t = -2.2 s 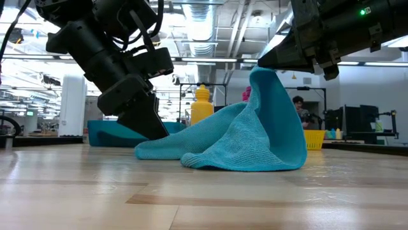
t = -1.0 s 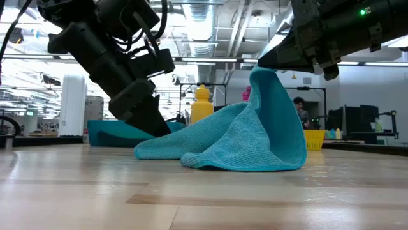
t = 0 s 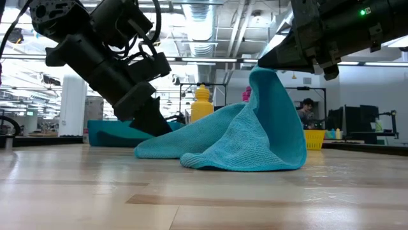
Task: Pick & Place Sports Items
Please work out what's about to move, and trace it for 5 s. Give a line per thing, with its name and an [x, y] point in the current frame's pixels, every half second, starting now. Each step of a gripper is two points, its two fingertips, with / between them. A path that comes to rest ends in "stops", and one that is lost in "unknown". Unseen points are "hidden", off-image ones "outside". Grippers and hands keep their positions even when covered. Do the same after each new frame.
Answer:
blue microfiber towel: [238, 133] [238, 133] [235, 128] [231, 121] [226, 114] [219, 91] [213, 73] [212, 74] [225, 77] [229, 87] [224, 105]
robot's left gripper: [172, 137]/[175, 140] [170, 139]/[173, 143] [170, 139]/[172, 142] [170, 140]/[170, 141] [169, 65]/[169, 65] [142, 3]/[142, 3] outside outside [145, 6]/[145, 6] [138, 14]/[138, 14] [116, 35]/[116, 35]
robot's right gripper: [260, 66]/[260, 66] [260, 66]/[260, 66] [260, 66]/[260, 66] [260, 66]/[260, 66] [259, 38]/[259, 38] outside outside outside outside outside [265, 1]/[265, 1]

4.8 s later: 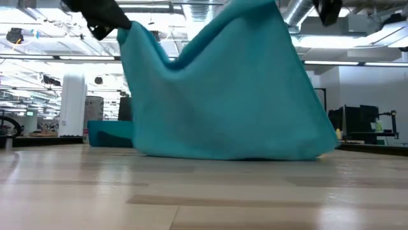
blue microfiber towel: [227, 98] [220, 116] [207, 124] [222, 131] [237, 138] [232, 156] [215, 174] [215, 174] [212, 173] [202, 171] [196, 169]
robot's left gripper: [131, 28]/[131, 28] [79, 42]/[79, 42] outside [28, 36]/outside [44, 34]/outside [43, 33]/outside [170, 69]/[172, 63] [175, 125]/[179, 125] [186, 153]/[188, 155] [159, 150]/[159, 150] [157, 135]/[159, 135]
robot's right gripper: outside [285, 12]/[285, 12] outside outside outside outside [276, 8]/[273, 30] [243, 56]/[248, 64] [243, 58]/[248, 66] [246, 63]/[251, 72] [248, 66]/[252, 75]

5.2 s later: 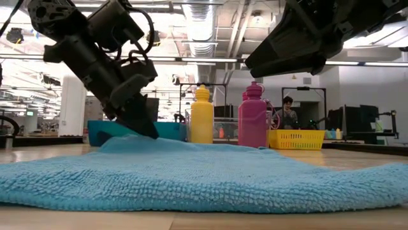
robot's left gripper: [154, 137]/[156, 137] [142, 131]/[148, 137] [131, 137]/[135, 143] [130, 135]/[134, 141] [122, 138]/[125, 144] [105, 146]/[109, 151] [118, 149]/[121, 151] [131, 138]/[136, 142] [132, 135]/[137, 138] [126, 138]/[131, 142] [134, 142]/[138, 144]
robot's right gripper: [248, 66]/[252, 75] [248, 66]/[252, 75] [248, 66]/[252, 75] [248, 67]/[253, 75] [260, 88]/[267, 94] [262, 92]/[270, 97] stops

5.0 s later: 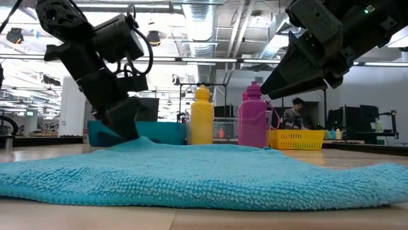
blue microfiber towel: [196, 169] [194, 168] [193, 168] [194, 170] [196, 171] [197, 173] [199, 173] [200, 174] stops
robot's left gripper: [134, 142]/[138, 144] [142, 133]/[147, 135] [128, 134]/[134, 137] [133, 140]/[138, 142] [129, 125]/[133, 125] [115, 122]/[118, 120] [109, 105]/[102, 94] [87, 139]/[70, 132] [117, 159]/[98, 157] [146, 107]/[132, 98] [145, 92]/[141, 94]
robot's right gripper: [263, 92]/[270, 97] [263, 92]/[270, 97] [263, 92]/[270, 97] [229, 93]/[236, 98] [211, 146]/[220, 148] [217, 160]/[222, 162] [217, 159]/[222, 160] [203, 141]/[209, 144] [221, 160]/[227, 159] [221, 160]/[227, 159] [206, 144]/[213, 144]

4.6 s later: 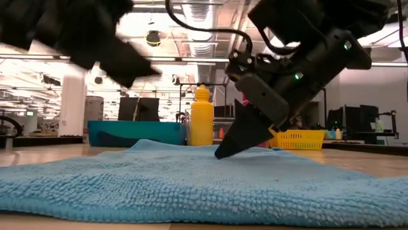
robot's left gripper: [159, 71]/[148, 58] [138, 103]/[134, 105] [118, 128]/[114, 131] [121, 129]/[120, 131] [119, 132]/[117, 133] [118, 133]/[115, 135] [112, 141]/[109, 143] [111, 142]/[107, 144] [115, 156]/[111, 159] [126, 156]/[125, 159] [123, 147]/[126, 152]
robot's right gripper: [219, 158]/[225, 157] [205, 142]/[212, 142] [201, 138]/[208, 138] [187, 121]/[196, 122] [186, 127]/[194, 129] [198, 142]/[205, 141] [202, 150]/[208, 149] [190, 161]/[197, 161] stops

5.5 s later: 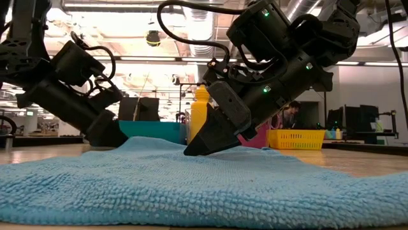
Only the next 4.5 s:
blue microfiber towel: [196, 175] [196, 175] [196, 175] [196, 175] [196, 175] [196, 175] [196, 175] [195, 173] [193, 171] [190, 169]
robot's left gripper: [123, 161]/[124, 163] [114, 162]/[115, 164] [111, 163]/[111, 162] [121, 159]/[120, 158] [119, 161]/[121, 160] [117, 156]/[121, 157] [125, 151]/[127, 151] [132, 153]/[132, 153] [126, 144]/[126, 145] [129, 149]/[130, 151]

